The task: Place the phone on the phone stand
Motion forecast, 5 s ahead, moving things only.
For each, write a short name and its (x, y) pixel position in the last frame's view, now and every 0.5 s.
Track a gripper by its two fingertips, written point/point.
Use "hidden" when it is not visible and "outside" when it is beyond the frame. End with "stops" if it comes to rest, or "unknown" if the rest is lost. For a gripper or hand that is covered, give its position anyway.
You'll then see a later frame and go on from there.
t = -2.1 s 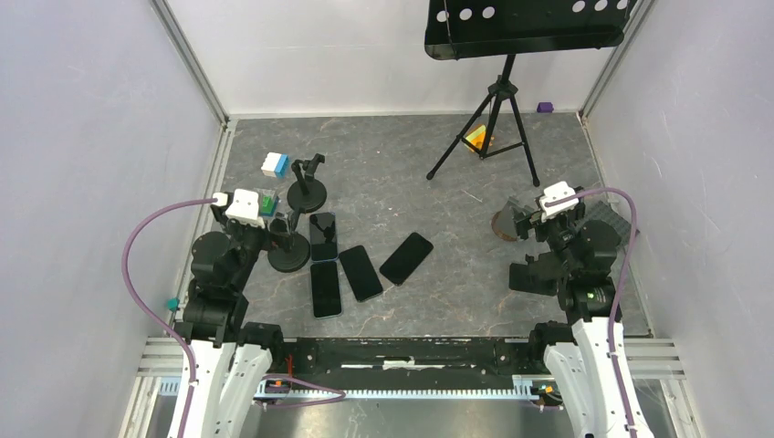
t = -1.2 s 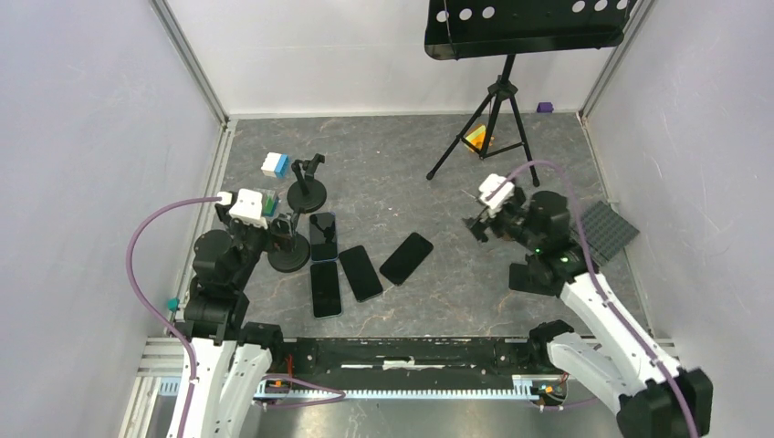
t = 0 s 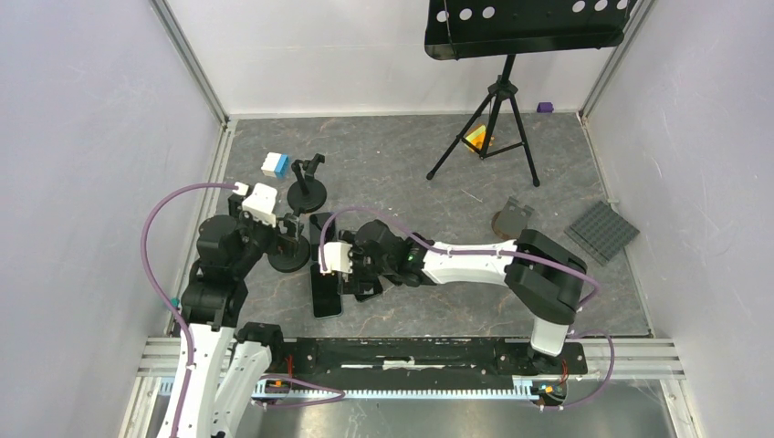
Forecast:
black smartphone: (406, 258) (406, 258) (406, 258) (407, 257) (415, 244) (422, 233) stops
black round-base phone stand: (288, 247) (288, 247) (288, 247) (288, 247) (288, 247) (288, 247) (288, 247) (290, 247) (328, 243) (364, 259) (386, 287)
left gripper: (291, 244)/(299, 221) (293, 250)/(304, 229) (295, 252)/(308, 227) (298, 252)/(311, 227) (300, 249)/(314, 226) (295, 235)/(311, 213) (302, 237)/(318, 215) (307, 237)/(323, 216) (332, 233)/(348, 217) (372, 252)/(384, 236) (411, 284)/(420, 267)
right gripper: (345, 284)/(363, 299) (352, 281)/(370, 296) (365, 272)/(380, 288) (377, 272)/(388, 288) (398, 251)/(407, 270) (411, 259)/(434, 275) (412, 266)/(441, 276) (416, 265)/(445, 275) (430, 253)/(457, 264) (446, 244)/(472, 259) (460, 241)/(484, 260)

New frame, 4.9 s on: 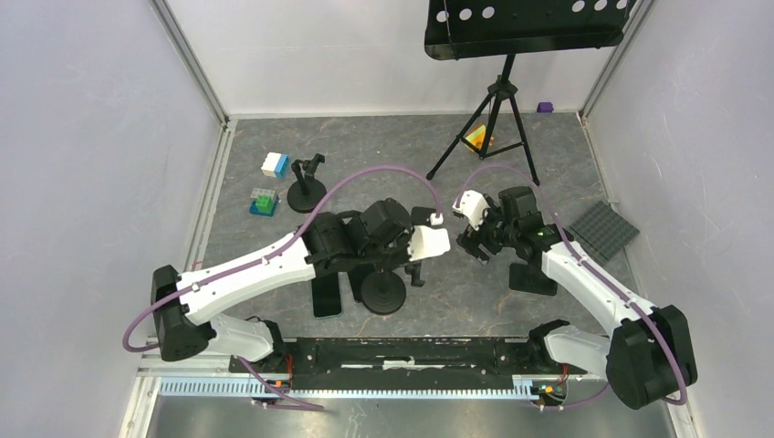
black round-base phone stand: (386, 287) (387, 291) (392, 292) (404, 292) (407, 294) (412, 296) (415, 296) (415, 288) (408, 279) (409, 274) (410, 272)
left gripper: (411, 283)/(420, 266) (410, 287)/(420, 274) (413, 292)/(424, 281) (419, 299)/(429, 286) (412, 302)/(429, 290) (403, 297)/(424, 287) (416, 294)/(422, 283) (419, 285)/(424, 274) (406, 272)/(414, 262) (399, 266)/(418, 258) (373, 266)/(397, 256)
right gripper: (460, 241)/(484, 260) (460, 244)/(484, 262) (460, 248)/(485, 265) (461, 250)/(485, 267) (457, 244)/(481, 263) (457, 244)/(480, 263) (456, 243)/(480, 263) (455, 243)/(479, 263) (452, 239)/(473, 261) (446, 229)/(467, 253) (432, 225)/(451, 243)

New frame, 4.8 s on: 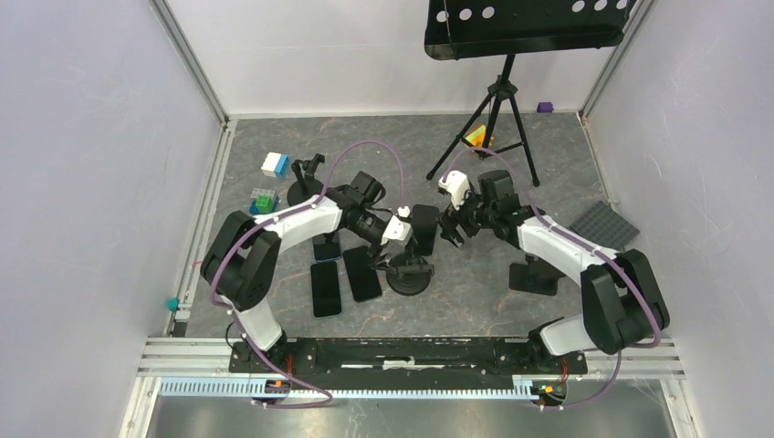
black smartphone: (422, 231) (422, 231) (422, 231) (425, 230) (435, 231) (448, 231) (452, 230) (451, 230) (453, 225) (451, 225) (446, 230)
left gripper: (380, 266)/(409, 254) (359, 266)/(374, 259) (345, 282)/(363, 273) (343, 278)/(364, 270) (342, 276)/(364, 267) (342, 276)/(364, 267) (341, 275)/(363, 266) (342, 265)/(365, 250) (354, 243)/(374, 220) (375, 225)/(390, 194) (379, 222)/(394, 190)
right gripper: (440, 226)/(460, 246) (414, 221)/(433, 238) (403, 220)/(425, 241) (399, 220)/(422, 241) (409, 224)/(433, 244) (426, 223)/(453, 247) (429, 221)/(458, 248) (429, 220)/(458, 247) (430, 216)/(460, 241) (429, 217)/(458, 240) (435, 214)/(461, 231)

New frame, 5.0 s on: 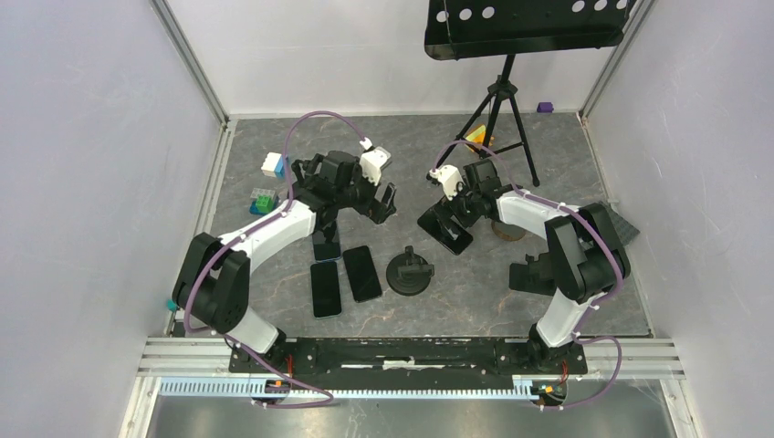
black smartphone: (445, 230) (445, 230) (445, 230) (445, 230) (447, 229) (447, 228) (444, 227) (443, 227) (443, 227) (439, 221) (430, 197)
left gripper: (380, 221)/(394, 190) (375, 220)/(388, 186) (373, 220)/(387, 187) (373, 220)/(387, 188) (382, 220)/(395, 192) (397, 217)/(407, 194) (410, 216)/(417, 196) (419, 218)/(425, 202) (423, 217)/(427, 207) (423, 211)/(427, 203) (418, 190)/(423, 181)
right gripper: (435, 214)/(461, 230) (433, 219)/(457, 238) (425, 222)/(449, 243) (423, 221)/(446, 243) (425, 220)/(451, 241) (427, 221)/(454, 241) (430, 221)/(455, 242) (433, 221)/(455, 243) (433, 221)/(455, 243) (436, 216)/(456, 236) (440, 208)/(457, 227)

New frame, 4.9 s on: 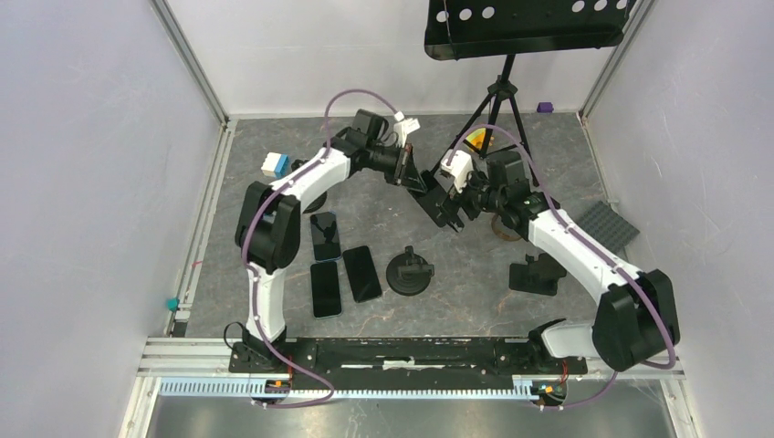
black smartphone: (432, 198) (422, 189) (421, 183) (421, 187) (415, 199) (408, 210) (402, 221) (395, 233) (388, 244) (382, 255) (375, 266)
left gripper: (420, 191)/(424, 183) (411, 184)/(415, 175) (409, 178)/(412, 169) (408, 181)/(411, 173) (401, 193)/(405, 184) (394, 204)/(398, 196) (387, 216)/(391, 207) (380, 227)/(385, 219) (373, 239)/(378, 230) (367, 250)/(371, 242) (360, 262)/(365, 253)
right gripper: (441, 209)/(458, 229) (436, 203)/(453, 221) (433, 198)/(450, 217) (433, 201)/(448, 220) (433, 209)/(447, 229) (433, 217)/(446, 237) (432, 225)/(445, 246) (432, 232)/(444, 255) (432, 240)/(443, 264) (432, 248)/(441, 272) (432, 256)/(440, 281)

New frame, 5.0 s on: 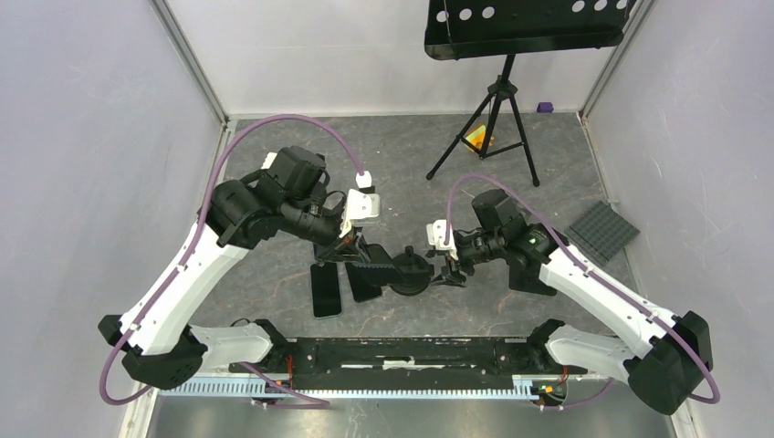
black smartphone: (375, 267) (376, 266) (378, 264) (380, 263) (381, 262) (383, 260) (384, 259) (386, 257) (387, 256) stops
black round-base phone stand: (410, 272) (410, 270) (410, 268) (409, 266) (409, 265) (409, 263) (409, 261) (408, 259) stops
left gripper: (359, 263)/(364, 254) (361, 261)/(366, 253) (364, 260)/(369, 252) (366, 258)/(371, 250) (368, 257)/(374, 249) (370, 256)/(376, 248) (373, 254)/(379, 247) (375, 253)/(381, 245) (377, 252)/(384, 244) stops
right gripper: (432, 256)/(440, 282) (431, 255)/(439, 280) (431, 253)/(437, 278) (430, 251)/(436, 275) (430, 250)/(435, 273) (430, 248)/(433, 271) (429, 246)/(432, 269) (429, 245)/(431, 267) (428, 243)/(429, 265) stops

